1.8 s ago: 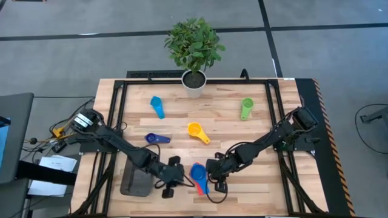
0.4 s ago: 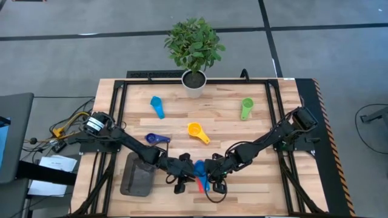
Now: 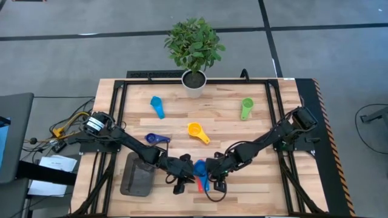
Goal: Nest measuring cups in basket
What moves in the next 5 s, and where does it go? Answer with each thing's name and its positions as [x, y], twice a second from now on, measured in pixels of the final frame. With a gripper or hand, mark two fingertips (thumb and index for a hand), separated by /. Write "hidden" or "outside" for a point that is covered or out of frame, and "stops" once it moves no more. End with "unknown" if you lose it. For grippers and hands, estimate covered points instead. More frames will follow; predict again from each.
yellow measuring cup: [198, 132] [198, 132] [198, 132] [198, 132] [198, 132] [198, 132] [197, 133] [196, 137] [200, 141] [201, 156] [202, 171]
robot's left gripper: [196, 181]/[195, 183] [197, 179]/[197, 181] [197, 180]/[196, 182] [192, 172]/[192, 175] [192, 135]/[193, 137] [190, 117]/[193, 122] [189, 123]/[192, 127] [191, 128]/[192, 129] [199, 127]/[199, 128] [206, 148]/[205, 149] [207, 159]/[206, 160]
robot's right gripper: [211, 180]/[211, 180] [208, 182]/[208, 182] [206, 182]/[206, 181] [208, 174]/[208, 173] [209, 155]/[210, 150] [213, 164]/[214, 156] [213, 164]/[215, 157] [215, 163]/[216, 157] [225, 155]/[226, 150] [233, 151]/[235, 147] [234, 151]/[236, 147]

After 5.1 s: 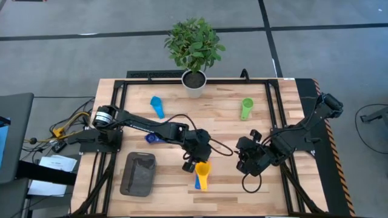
robot's left gripper: [207, 161]/[206, 162] [205, 163]/[204, 165] [206, 163]/[205, 164] [207, 160]/[204, 165] [199, 152]/[197, 159] [196, 182]/[194, 187] [198, 186]/[197, 189] [195, 184]/[195, 186] [194, 177]/[193, 179] [197, 177]/[197, 178] [198, 177]/[197, 178]
robot's right gripper: [235, 152]/[237, 147] [235, 152]/[237, 147] [235, 153]/[237, 148] [235, 153]/[237, 148] [229, 156]/[231, 153] [212, 175]/[212, 175] [207, 186]/[207, 185] [205, 184]/[205, 184] stops

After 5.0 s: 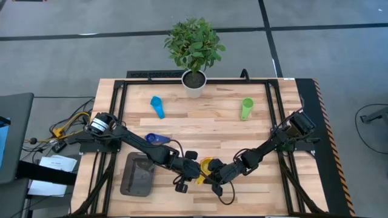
green measuring cup: [247, 108] [247, 108] [247, 108] [247, 108] [247, 108] [247, 108] [247, 108] [246, 108] [243, 109] [227, 116] [216, 121]
robot's left gripper: [198, 177]/[197, 178] [195, 174]/[195, 175] [192, 164]/[192, 165] [188, 154]/[188, 155] [181, 133]/[181, 134] [177, 123]/[178, 124] [177, 122]/[177, 123] [176, 125]/[177, 126] [176, 127]/[177, 127] [186, 123]/[186, 124] [194, 124]/[196, 128]
robot's right gripper: [203, 183]/[203, 183] [212, 176]/[212, 176] [225, 156]/[226, 154] [237, 140]/[242, 134] [244, 115]/[249, 112] [250, 110]/[255, 108] [253, 103]/[258, 102] [249, 103]/[253, 102] [248, 103]/[248, 103] [227, 102]/[228, 102] [215, 116]/[215, 115]

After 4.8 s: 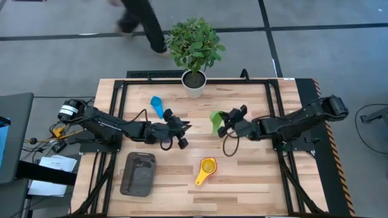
green measuring cup: [216, 121] [215, 121] [213, 122] [212, 122] [213, 120] [212, 120] [212, 121] [211, 122] [205, 134] [202, 151] [204, 168]
passer-by's hand: [120, 4]/[115, 6] [197, 13]/[194, 16] [273, 22]/[274, 27] [319, 27]/[321, 33] outside outside outside outside outside outside outside
robot's left gripper: [191, 122]/[192, 124] [196, 128]/[197, 133] [202, 137]/[203, 142] [202, 136]/[203, 141] [203, 132]/[204, 137] [204, 132]/[204, 133] [204, 132]/[204, 133] [204, 135]/[204, 135] [200, 149]/[200, 149] [195, 169]/[195, 169] [198, 183]/[198, 183]
robot's right gripper: [218, 112]/[219, 112] [213, 117]/[214, 116] [212, 119]/[213, 119] [217, 114]/[217, 114] [217, 114]/[217, 113] [216, 114]/[217, 113] [215, 114]/[215, 114] [213, 116]/[215, 116] [211, 136]/[214, 130] [220, 140]/[222, 130] [218, 131]/[221, 123]

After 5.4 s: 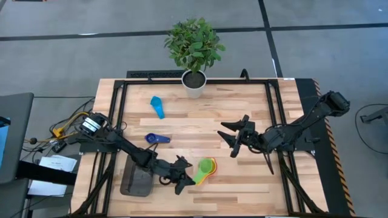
light blue measuring cup: [158, 106] [158, 106] [158, 106] [158, 106] [158, 106] [158, 106] [157, 107] [158, 109] [163, 119] [180, 134] [192, 149]
robot's left gripper: [196, 184]/[196, 184] [195, 182]/[195, 183] [193, 186]/[193, 189] [187, 165]/[188, 168] [162, 111]/[164, 114] [151, 99]/[154, 101] [151, 100]/[154, 103] [154, 100]/[154, 100] [162, 109]/[162, 109] [183, 125]/[183, 126] [201, 138]/[201, 138]
robot's right gripper: [218, 131]/[221, 123] [218, 131]/[221, 123] [218, 131]/[221, 123] [217, 131]/[221, 123] [217, 131]/[220, 123] [217, 130]/[220, 123] [216, 129]/[220, 123] [216, 128]/[220, 121] [216, 132]/[220, 125] [220, 144]/[224, 137] [225, 149]/[229, 142]

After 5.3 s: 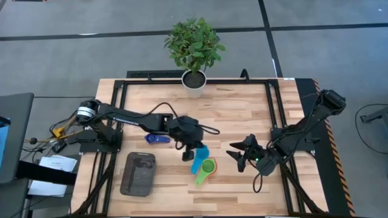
light blue measuring cup: [200, 157] [202, 164] [205, 170] stops
robot's left gripper: [205, 146]/[205, 146] [210, 157]/[210, 157] [210, 160]/[210, 160] [210, 159]/[210, 160] [204, 156]/[204, 160] [174, 136]/[176, 140] [148, 129]/[151, 132] [146, 132]/[149, 134] [148, 132]/[151, 135] [150, 130]/[153, 133] [153, 134]/[155, 137]

